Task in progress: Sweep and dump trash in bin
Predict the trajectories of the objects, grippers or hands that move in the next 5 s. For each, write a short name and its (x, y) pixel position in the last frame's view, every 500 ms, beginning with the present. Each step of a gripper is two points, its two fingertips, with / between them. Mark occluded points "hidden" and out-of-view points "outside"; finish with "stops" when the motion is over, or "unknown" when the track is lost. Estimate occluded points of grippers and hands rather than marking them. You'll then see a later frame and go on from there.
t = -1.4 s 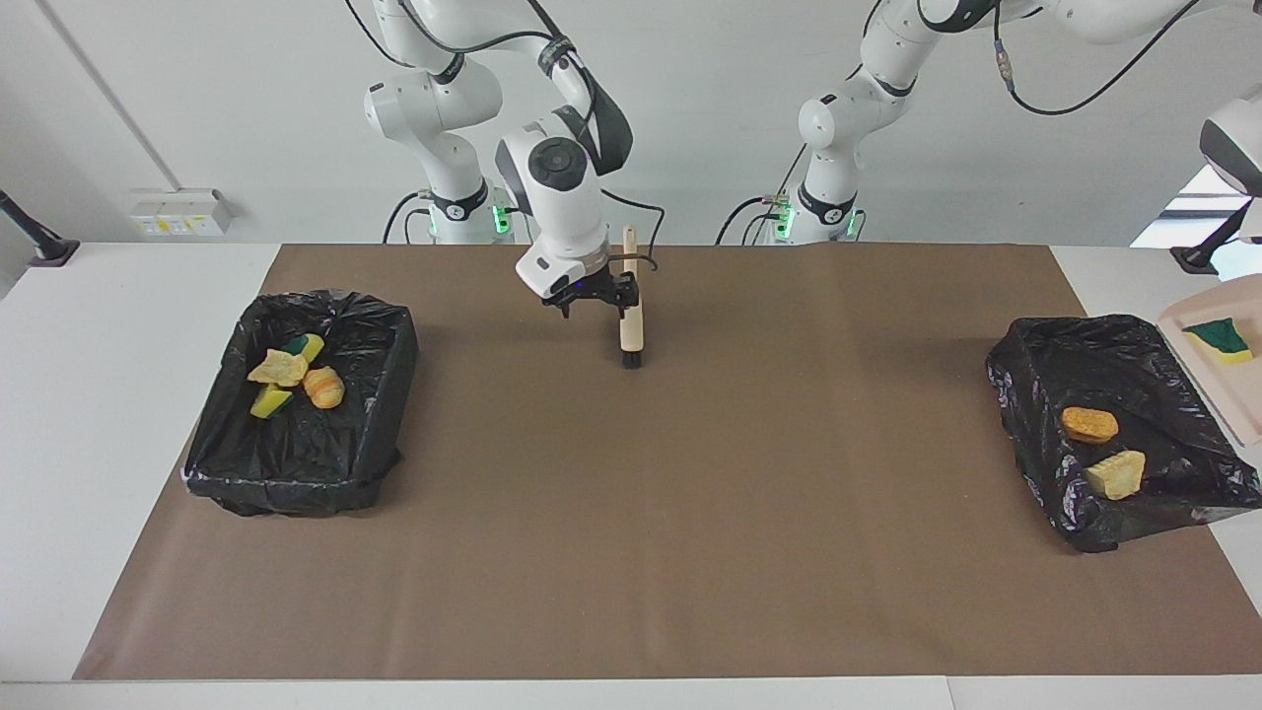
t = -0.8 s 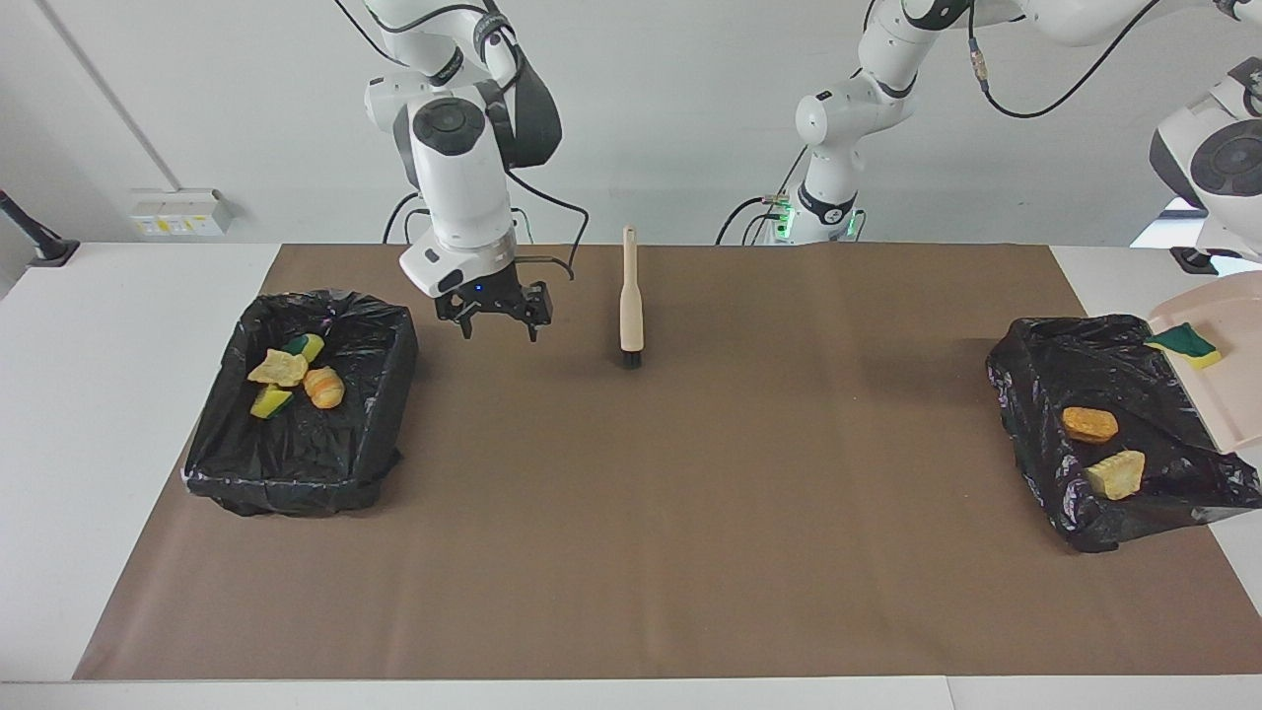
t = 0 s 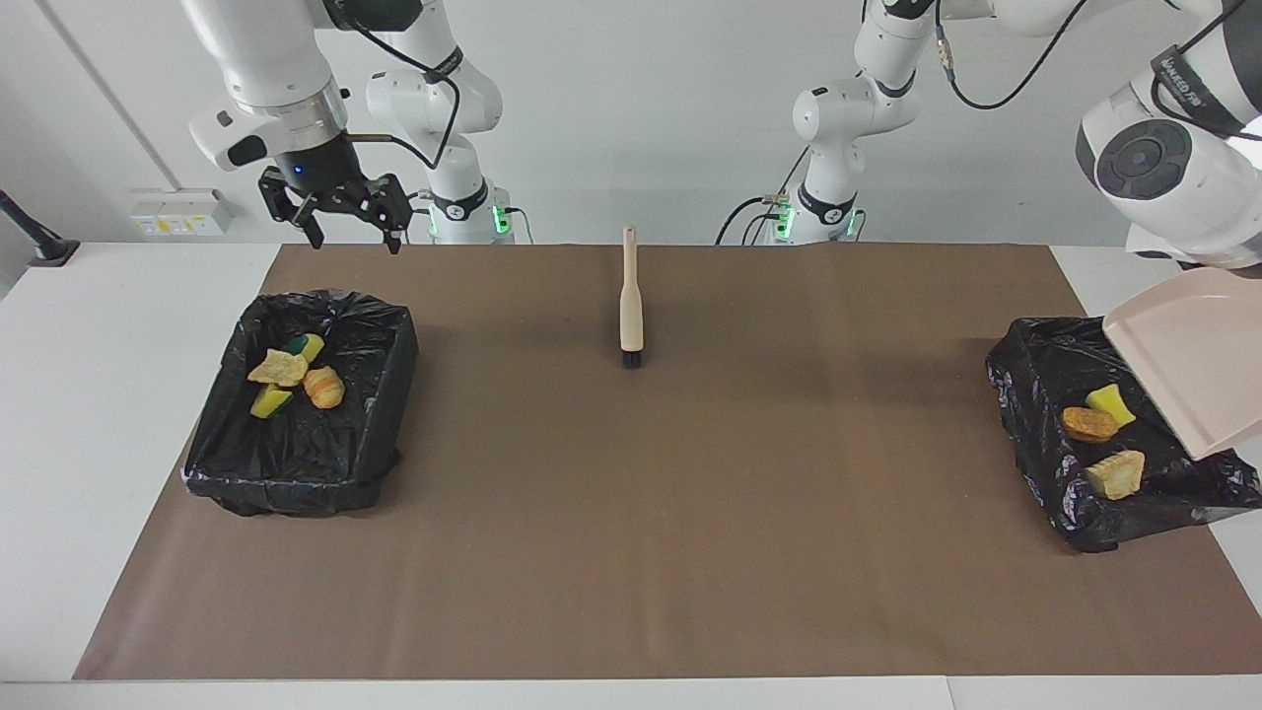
pink dustpan: (1197, 357) (1006, 397) (801, 458) (689, 469) (638, 495) (647, 495) stops
robot's left gripper: outside (1084, 337)/(1101, 355) (848, 390)/(865, 403) (710, 396)/(728, 403) (637, 426)/(656, 429) (637, 429)/(656, 430) (631, 431)/(677, 431) (696, 421)/(757, 430) (838, 378)/(907, 389) (938, 281)/(1014, 293) (951, 235)/(1027, 246)
robot's right gripper: (325, 246)/(396, 251) (293, 234)/(365, 238) (294, 235)/(366, 237) (294, 234)/(366, 237) (278, 234)/(349, 239) stops

